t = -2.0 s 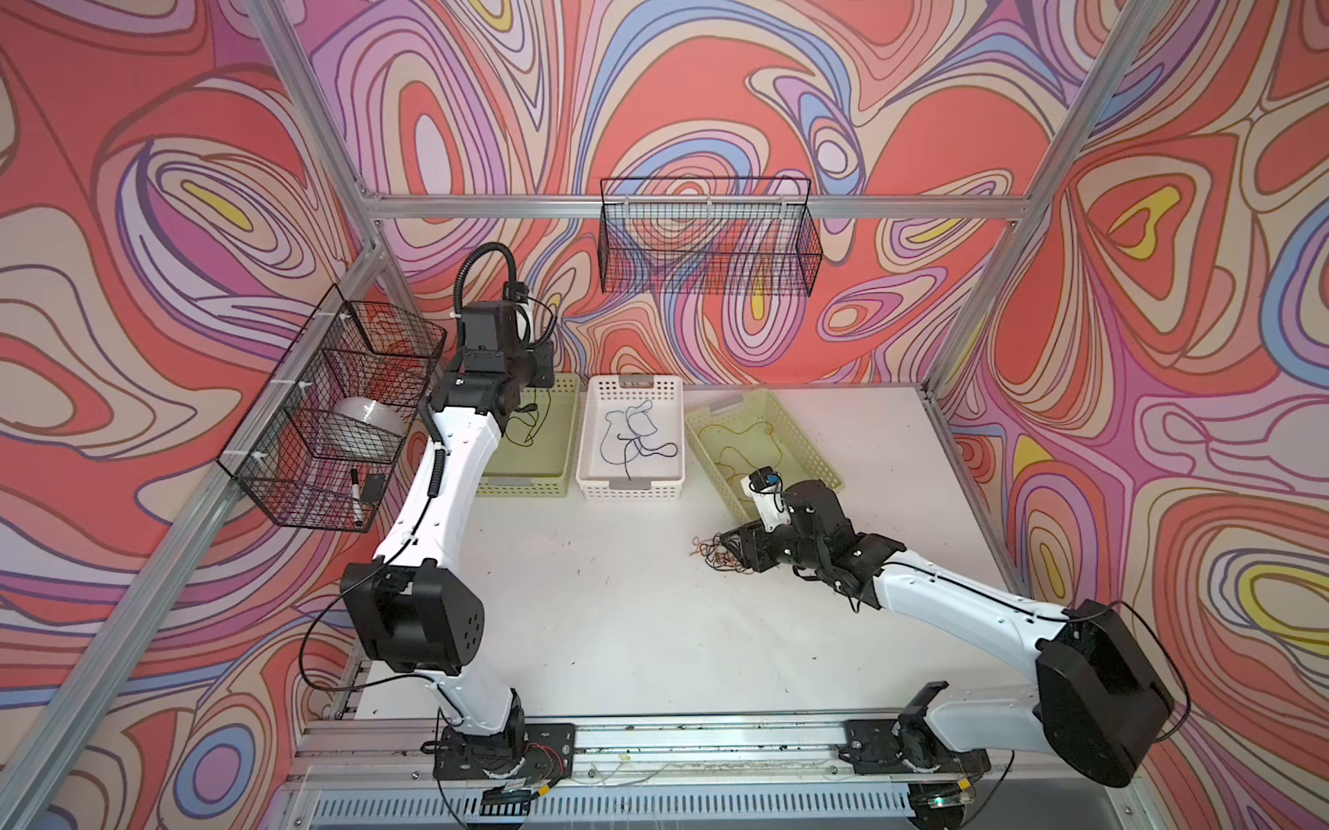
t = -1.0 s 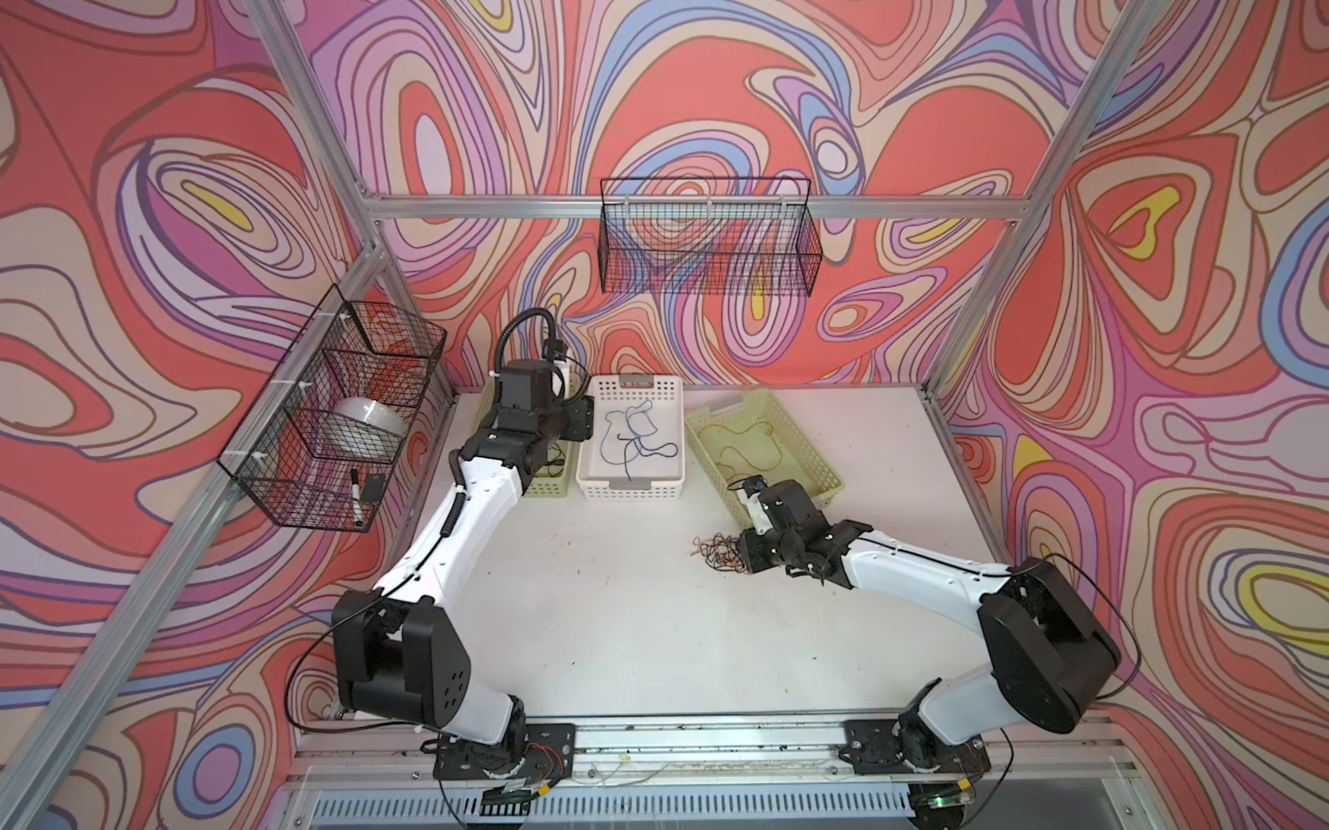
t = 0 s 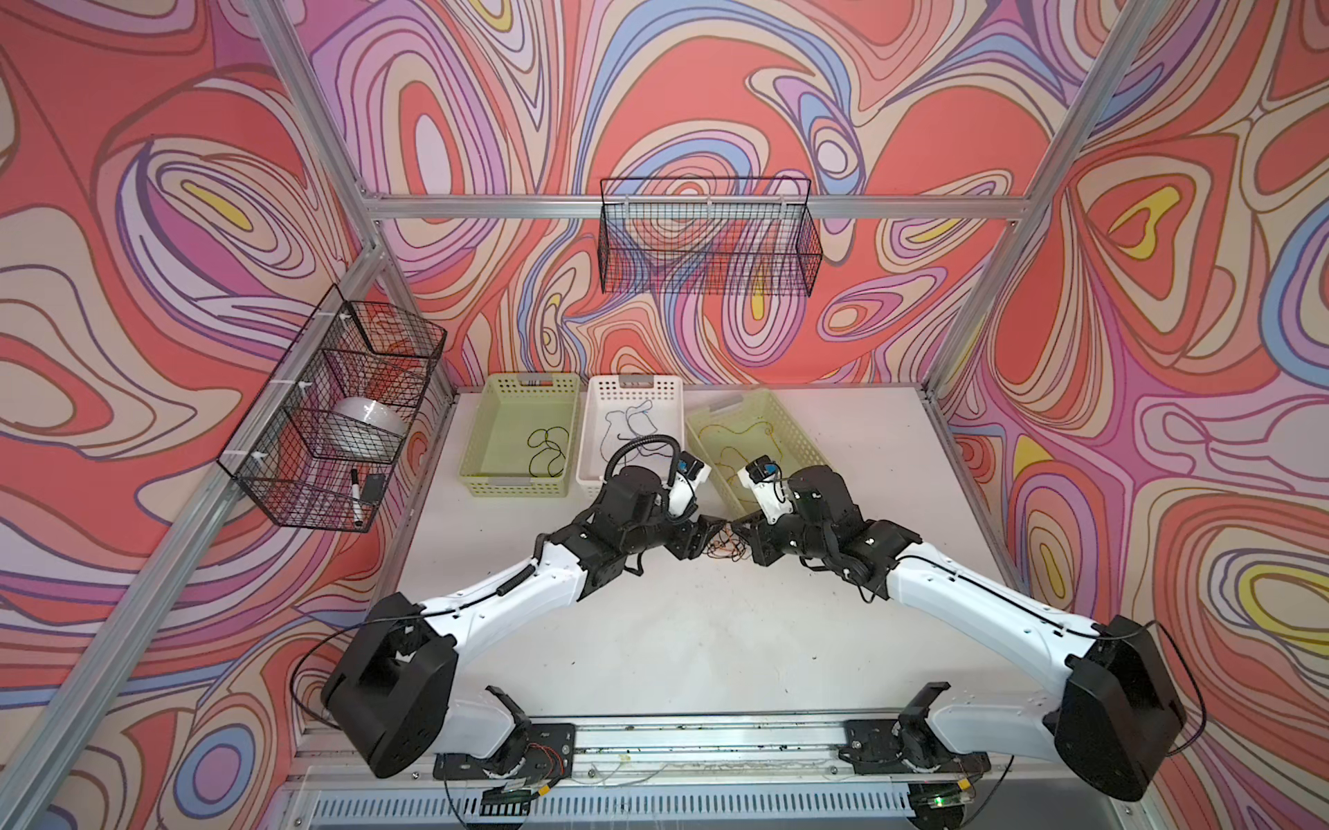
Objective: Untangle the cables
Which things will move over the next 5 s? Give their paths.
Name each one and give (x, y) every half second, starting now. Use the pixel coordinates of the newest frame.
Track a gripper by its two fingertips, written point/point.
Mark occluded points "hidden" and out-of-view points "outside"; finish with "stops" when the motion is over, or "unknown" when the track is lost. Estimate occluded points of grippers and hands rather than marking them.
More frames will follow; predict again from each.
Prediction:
black cable: (725, 546) (727, 531) (708, 531) (710, 542) (710, 556) (718, 560) (715, 557) (713, 552) (712, 554) (702, 551) (695, 534)
orange cable: (725, 546) (727, 529) (710, 531) (712, 542) (706, 562) (717, 567) (712, 562) (709, 557) (708, 559) (696, 557) (688, 540)
robot's left gripper: (698, 503)/(723, 523) (699, 511)/(721, 524) (666, 545)/(673, 549) (647, 530)/(673, 546) (693, 499)/(717, 521) (700, 505)/(720, 528) (702, 512)/(723, 536) (717, 515)/(717, 515) (721, 512)/(721, 512) (702, 497)/(702, 497) (693, 475)/(693, 475)
robot's right gripper: (733, 526)/(733, 526) (729, 508)/(729, 508) (743, 496)/(743, 496) (736, 511)/(736, 511) (721, 525)/(721, 525) (725, 529)/(725, 529) (721, 529)/(721, 529) (722, 529)/(736, 515) (719, 521)/(726, 516) (720, 524)/(720, 524) (723, 540)/(734, 533)

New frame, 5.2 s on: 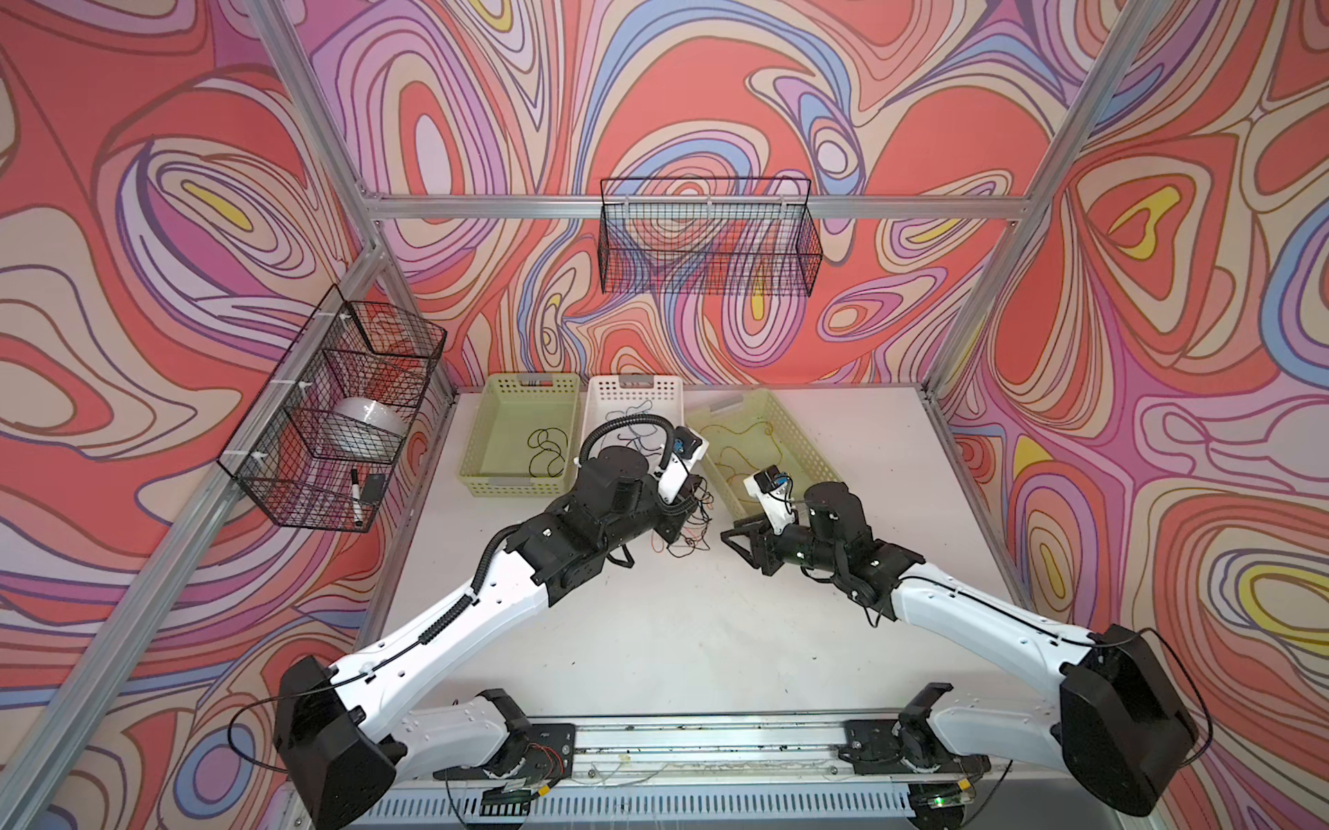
robot's left gripper: (700, 480)/(700, 480) (709, 483)/(709, 483) (710, 482)/(710, 482) (712, 484)/(712, 484) (715, 486)/(715, 486) (710, 482)/(710, 482) (695, 458)/(695, 458) (704, 456)/(704, 456) (717, 461)/(717, 461) stops
robot's right gripper: (722, 536)/(733, 527) (712, 530)/(725, 519) (725, 519)/(735, 508) (721, 521)/(728, 513) (724, 515)/(731, 508) (726, 512)/(726, 512) (719, 523)/(719, 523) (696, 522)/(704, 514) (695, 493)/(705, 487) (701, 494)/(709, 487) (703, 505)/(710, 498)

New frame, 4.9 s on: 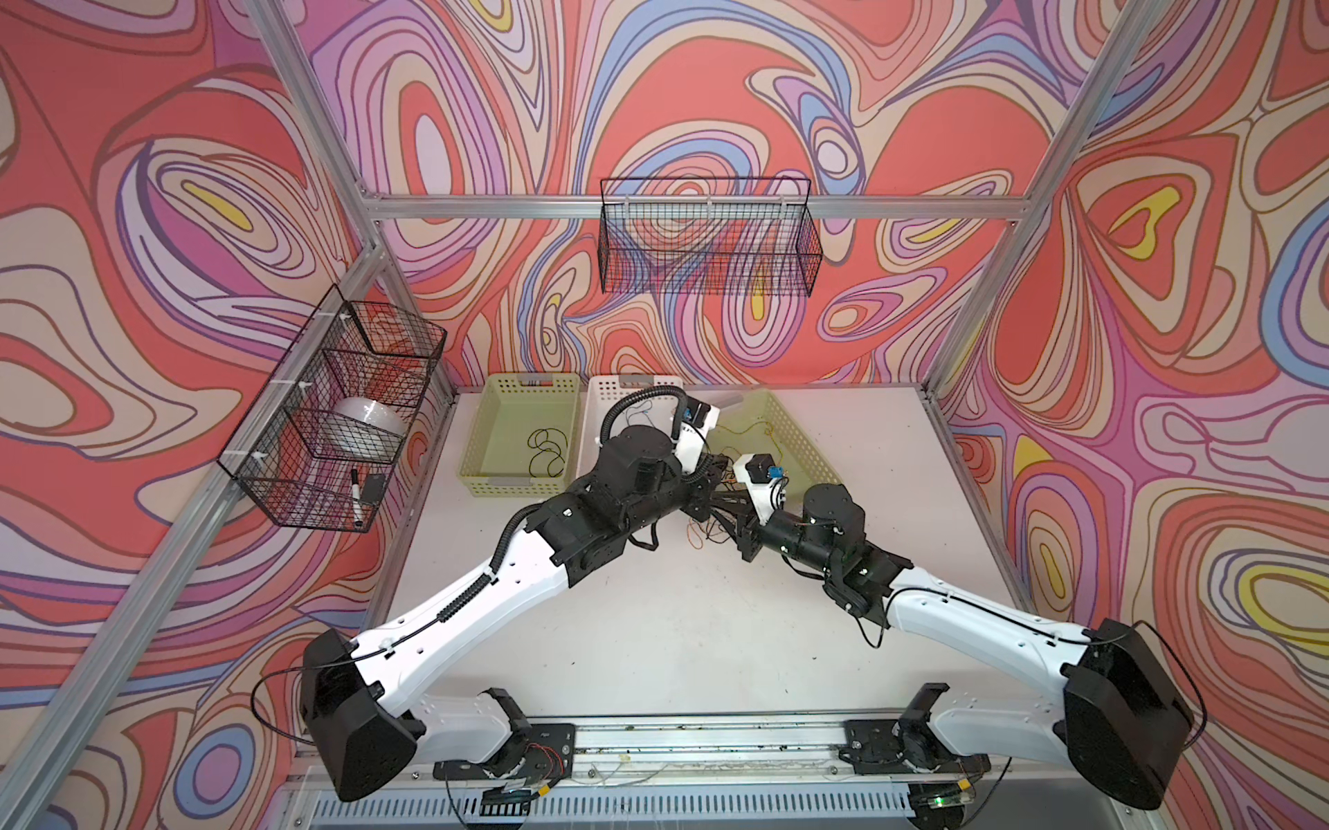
black cable: (712, 521) (714, 525) (712, 523) (706, 527) (710, 527) (698, 535) (704, 517) (697, 508) (694, 497) (704, 481) (701, 467)
orange cable: (706, 527) (710, 531) (706, 529) (702, 537) (706, 569) (696, 591) (708, 580) (694, 561) (687, 545) (699, 533) (692, 523)
robot's left gripper: (727, 462)/(727, 462) (729, 464)/(729, 464) (731, 465)/(731, 465) (726, 451)/(726, 451) (715, 421)/(715, 421) (694, 401)/(694, 401) (694, 394)/(694, 394) (711, 414)/(711, 414) (717, 407)/(717, 407) (721, 400)/(721, 400) (721, 361)/(721, 361)
robot's right gripper: (705, 503)/(710, 497) (710, 502)/(714, 497) (706, 498)/(711, 493) (702, 500)/(702, 500) (711, 546)/(711, 546) (715, 567)/(715, 567) (719, 560)/(726, 555) (715, 532)/(733, 520) (691, 543)/(709, 532) (695, 553)/(713, 541) (705, 532)/(706, 532)

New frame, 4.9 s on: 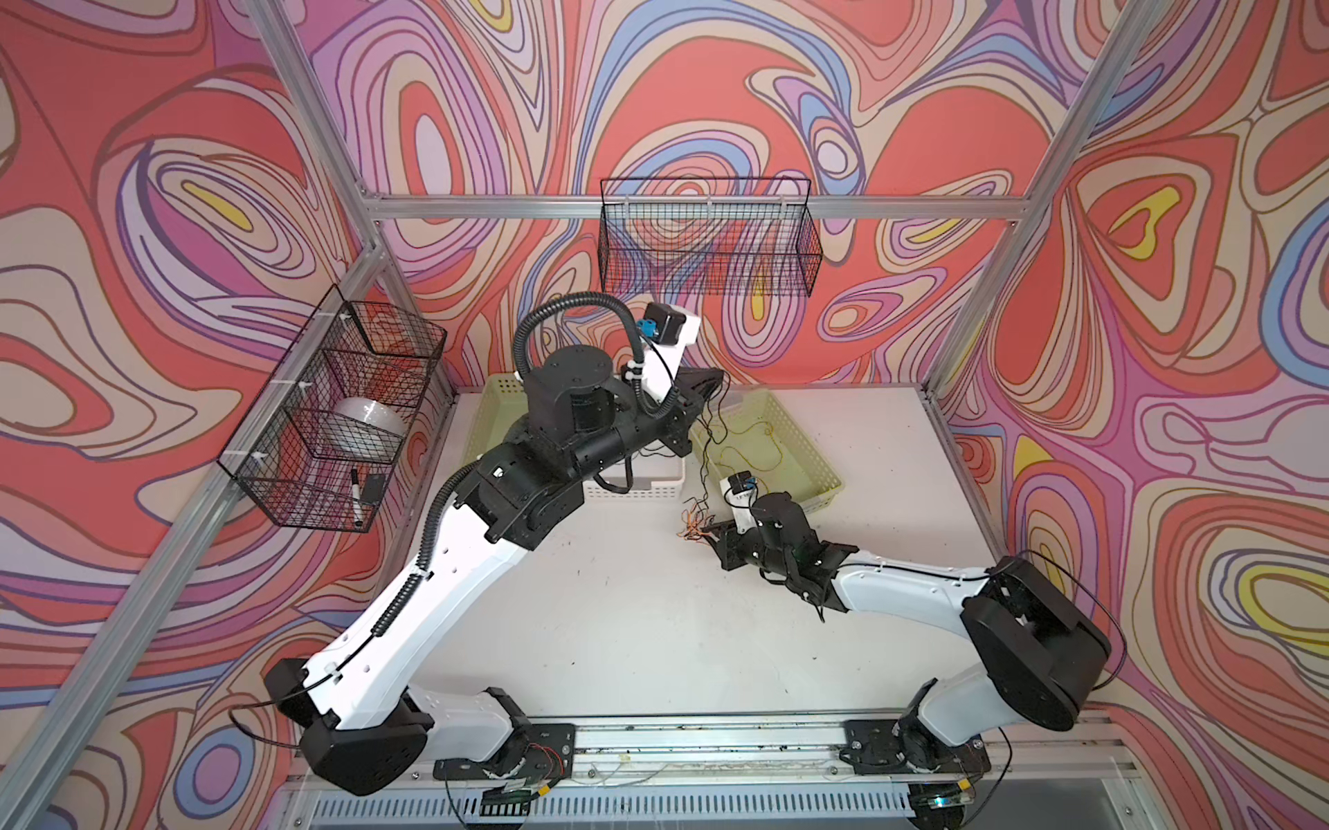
black cable: (704, 469) (687, 461) (699, 466) (685, 462) (681, 517) (672, 566) stops
orange cable: (696, 523) (679, 525) (689, 535) (708, 554) (757, 568) (766, 566) (751, 559) (742, 563) (743, 566) (751, 570) (750, 536)
robot's left gripper: (722, 376)/(722, 376) (722, 350)/(722, 350) (729, 372)/(729, 372) (687, 362)/(687, 362) (609, 442)/(609, 442) (594, 497)/(638, 510) (698, 532)/(717, 554) (732, 531)/(732, 531) (726, 531)/(731, 536) (718, 540)/(734, 553) (708, 544)/(708, 544)
robot's right gripper: (703, 531)/(710, 529) (696, 560)/(712, 549) (680, 541)/(691, 529) (693, 540)/(693, 540) (747, 551)/(747, 551) (755, 545)/(755, 544) (745, 548)/(746, 548) (737, 544)/(751, 534) (744, 552)/(760, 546) (744, 551)/(747, 550) (761, 512)/(761, 512)

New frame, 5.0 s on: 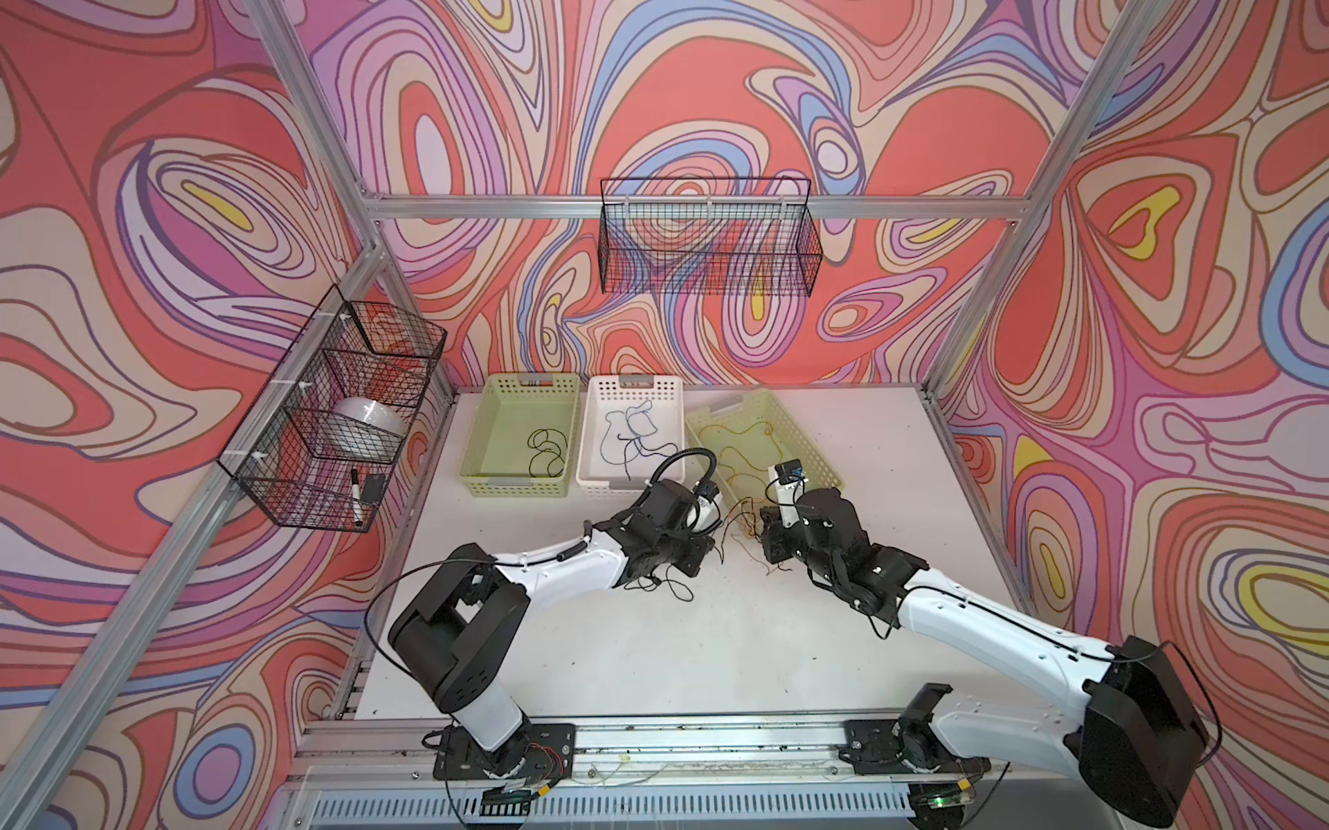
black cable: (673, 573) (681, 569) (674, 556) (666, 544) (626, 538) (559, 539) (620, 530) (644, 548) (649, 551) (654, 547) (666, 543)
orange cable: (750, 533) (750, 539) (750, 529) (751, 518) (702, 521) (603, 537) (612, 533) (640, 552) (643, 553) (657, 549) (685, 547)
robot's left gripper: (708, 544)/(708, 544) (713, 542)/(730, 556) (726, 544)/(727, 544) (698, 525)/(698, 525) (590, 496)/(590, 496) (548, 473)/(548, 473) (597, 496)/(597, 496) (637, 521)/(637, 521) (651, 516)/(651, 516) (651, 511)/(651, 511) (603, 488)/(603, 488)
robot's right gripper: (762, 511)/(762, 511) (753, 517)/(753, 517) (754, 512)/(754, 512) (801, 497)/(801, 497) (857, 505)/(857, 505) (876, 522)/(876, 522) (835, 524)/(835, 524) (735, 536)/(750, 526) (681, 536)/(692, 523) (678, 522)/(678, 522) (803, 474)/(803, 474)

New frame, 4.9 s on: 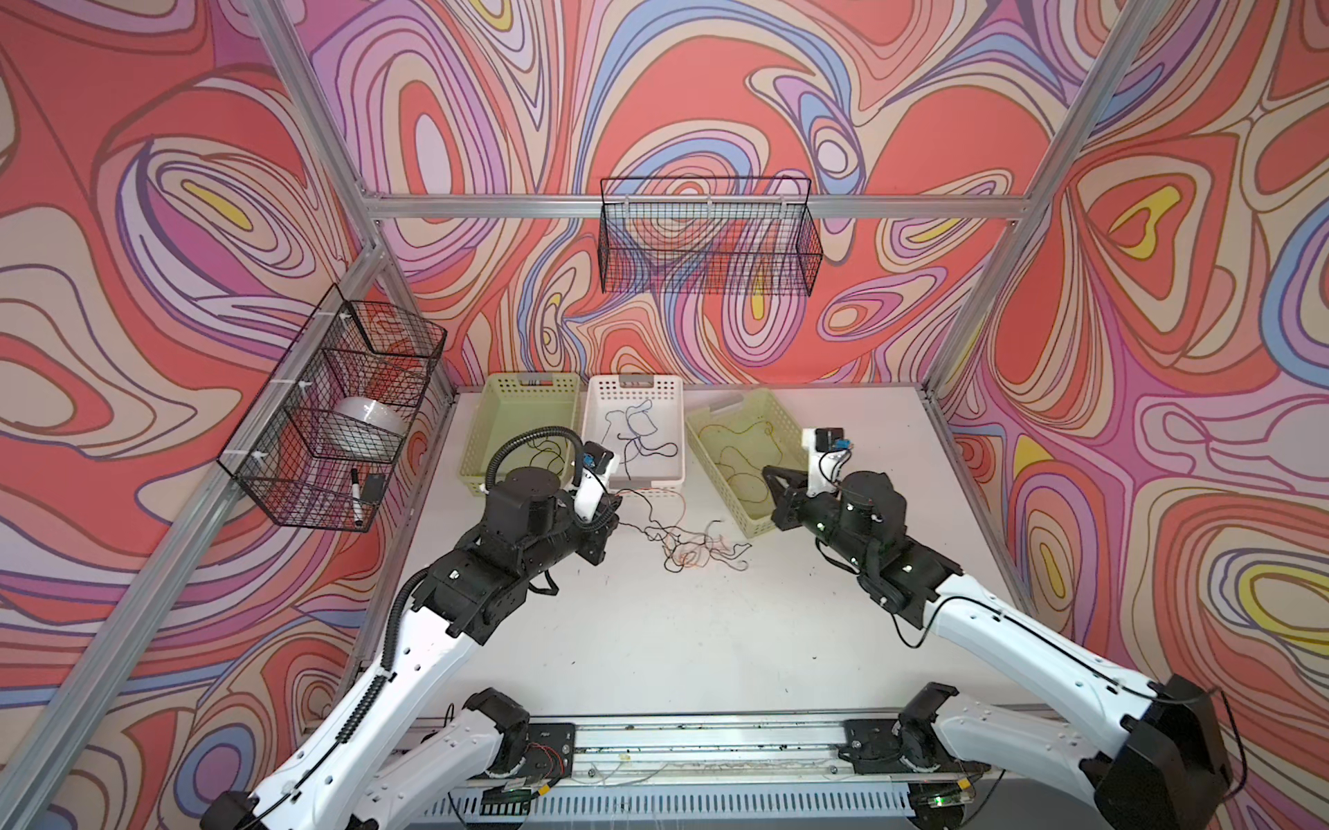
black cable: (675, 539) (642, 551) (648, 562) (650, 562) (652, 562) (685, 551) (708, 553) (710, 556) (717, 547) (710, 542) (690, 555)
orange cable: (698, 542) (650, 564) (654, 575) (656, 575) (656, 575) (687, 562) (714, 536) (712, 500) (719, 508) (728, 510) (738, 488)
robot's left gripper: (620, 500)/(620, 500) (618, 489)/(618, 489) (649, 499)/(649, 499) (654, 499)/(654, 499) (657, 500)/(657, 500) (654, 500)/(659, 504) (634, 507)/(653, 521) (687, 506)/(712, 527) (714, 487)/(714, 487) (722, 472)/(722, 472) (734, 439)/(734, 439)
robot's right gripper: (763, 471)/(763, 471) (763, 493)/(776, 487) (679, 525)/(689, 510) (685, 519)/(698, 503) (687, 528)/(698, 510) (708, 489)/(708, 489) (735, 463)/(735, 463) (722, 426)/(722, 426) (720, 416)/(723, 413) (704, 506)/(717, 492) (688, 536)/(696, 528)

